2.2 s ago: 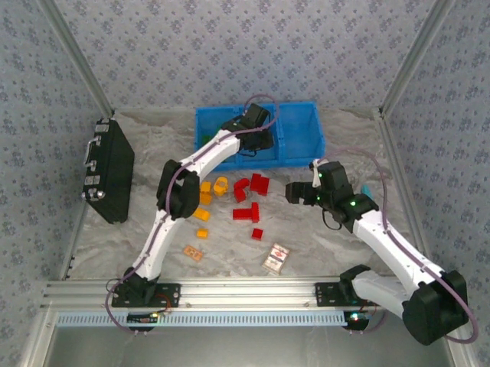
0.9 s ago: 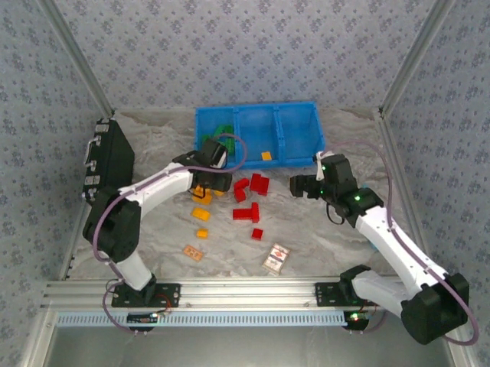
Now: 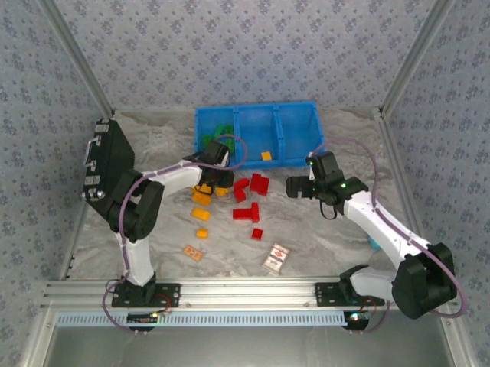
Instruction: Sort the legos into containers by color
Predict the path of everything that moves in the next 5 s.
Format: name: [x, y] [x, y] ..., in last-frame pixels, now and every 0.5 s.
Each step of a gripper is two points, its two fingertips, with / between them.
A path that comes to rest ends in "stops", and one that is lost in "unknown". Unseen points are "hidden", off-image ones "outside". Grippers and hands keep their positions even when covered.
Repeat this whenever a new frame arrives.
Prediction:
rounded yellow lego: [222, 187] [223, 193] [249, 135] [253, 137] [258, 139] [262, 141] [262, 141] [262, 141] [262, 141] [262, 141] hidden
robot's left gripper: [220, 181]/[229, 182] [222, 184]/[230, 186] [246, 126]/[255, 127] [253, 125]/[261, 125] [247, 118]/[262, 120] [200, 155]/[218, 159] [188, 187]/[215, 193] [192, 191]/[217, 199] [191, 197]/[213, 205] [198, 198]/[214, 203] [219, 182]/[234, 187]
robot's right gripper: [292, 186]/[319, 185] [292, 185]/[319, 184] [291, 188]/[317, 188] [281, 186]/[307, 185] [273, 188]/[299, 186] [265, 186]/[291, 181] [255, 189]/[279, 182] [256, 190]/[280, 183] [258, 191]/[283, 184] [260, 192]/[285, 186] [273, 187]/[298, 183]

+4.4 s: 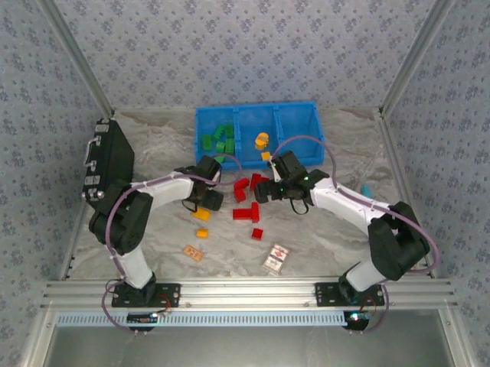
robot's left gripper: [196, 198]/[214, 203] [207, 193]/[223, 198] [249, 141]/[264, 146] [254, 137]/[271, 142] [245, 133]/[264, 140] [211, 166]/[231, 171] [204, 178]/[223, 181] [204, 184]/[222, 186] [209, 188]/[219, 189] [213, 181]/[220, 182] [245, 134]/[253, 135]
robot's right gripper: [260, 192]/[285, 186] [267, 187]/[292, 182] [282, 195]/[308, 194] [289, 190]/[315, 189] [287, 193]/[313, 192] [279, 186]/[305, 183] [283, 186]/[309, 183] [279, 185]/[304, 179] [282, 177]/[308, 168] [282, 182]/[308, 172] [287, 170]/[312, 160]

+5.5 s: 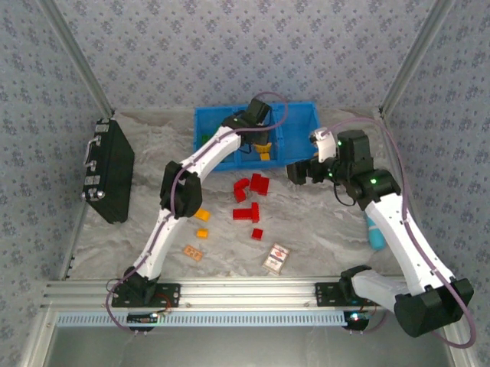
small yellow lego: hidden [194, 187] [194, 187] hidden hidden hidden hidden hidden hidden hidden [262, 129]
robot's left gripper: [252, 135]/[263, 137] [236, 131]/[252, 134] [187, 172]/[206, 170] [180, 194]/[198, 188] [187, 195]/[200, 187] [192, 193]/[197, 189] [194, 184]/[199, 182] [229, 137]/[235, 136] [258, 133]/[265, 131] [260, 127]/[271, 124] [203, 152]/[223, 155]
robot's right gripper: [289, 166]/[314, 157] [286, 165]/[310, 156] [279, 160]/[302, 151] [267, 160]/[288, 149] [271, 160]/[294, 149] [274, 164]/[296, 153] [275, 165]/[297, 154] [275, 170]/[297, 159] [274, 176]/[295, 163] [276, 179]/[298, 167] [275, 177]/[296, 167]

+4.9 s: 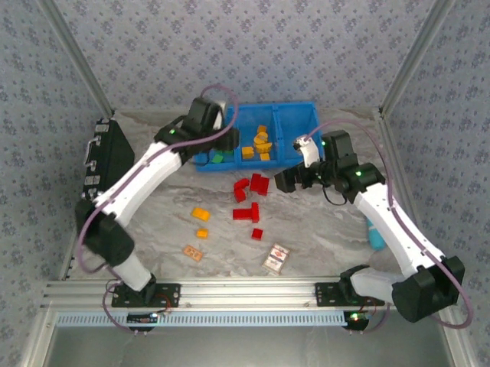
rectangular yellow lego: [201, 214] [201, 214] [201, 214] [201, 214] [202, 214] [203, 213] [222, 190] [247, 161] [261, 144] [260, 146] [259, 148]
robot's left gripper: [217, 136]/[235, 137] [186, 193]/[208, 199] [189, 205]/[212, 211] [193, 208]/[212, 213] [196, 210]/[211, 213] [196, 210]/[209, 212] [208, 175]/[222, 177] [244, 128]/[258, 130] [253, 130]/[267, 134] [249, 122]/[267, 127] [194, 164]/[215, 169]
robot's right gripper: [276, 178]/[297, 167] [266, 162]/[287, 151] [255, 166]/[276, 152] [258, 167]/[279, 152] [260, 167]/[281, 152] [260, 168]/[281, 153] [262, 171]/[283, 156] [271, 169]/[294, 154] [283, 174]/[308, 161] [284, 174]/[308, 162] [278, 169]/[301, 159]

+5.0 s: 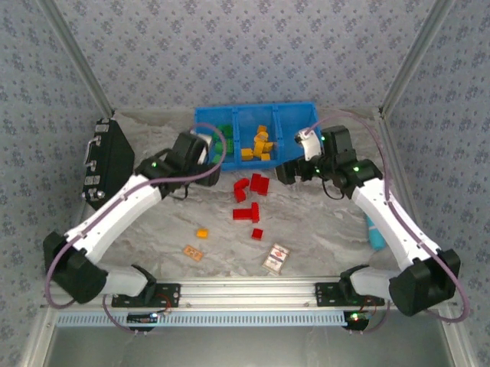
small yellow lego: [202, 233] [202, 233] hidden hidden hidden hidden hidden hidden [266, 141] stops
robot's left gripper: [193, 165]/[214, 170] [180, 221]/[199, 221] [191, 232]/[210, 231] [194, 238]/[209, 236] [197, 237]/[206, 236] [227, 170]/[235, 170] [257, 137]/[265, 138] [251, 131]/[267, 133] [198, 109]/[221, 110] [146, 153]/[176, 153] [147, 162]/[176, 163]
robot's right gripper: [278, 169]/[301, 159] [267, 166]/[289, 155] [267, 166]/[290, 154] [270, 165]/[293, 153] [271, 167]/[295, 155] [277, 173]/[301, 162] [273, 177]/[298, 171] [266, 187]/[288, 186] [254, 206]/[273, 207] [247, 204]/[263, 205] [251, 205]/[260, 205]

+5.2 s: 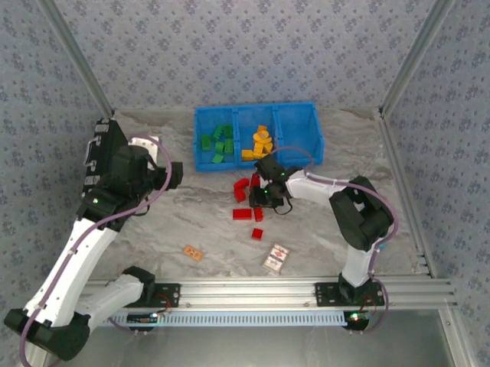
narrow red lego brick: [258, 212] [282, 163] hidden hidden [296, 136] [296, 136] [296, 136] [296, 136] [296, 136] [296, 137] [298, 147]
rectangular red lego brick: [242, 214] [242, 214] [242, 214] [242, 214] [242, 214] [242, 214] [242, 214] [244, 214] hidden hidden [292, 134]
robot's left gripper: [147, 163]/[176, 165] [157, 190]/[184, 194] [155, 196]/[184, 203] [157, 195]/[186, 203] [162, 194]/[190, 202] stops
robot's right gripper: [254, 204]/[261, 204] [275, 157]/[282, 157] [290, 138]/[300, 138] [287, 149]/[304, 147] [245, 201]/[269, 194] [230, 214]/[255, 210] [234, 215]/[256, 215] [239, 214]/[255, 213] [280, 170]/[296, 172] [295, 129]/[309, 131] [289, 130]/[308, 131]

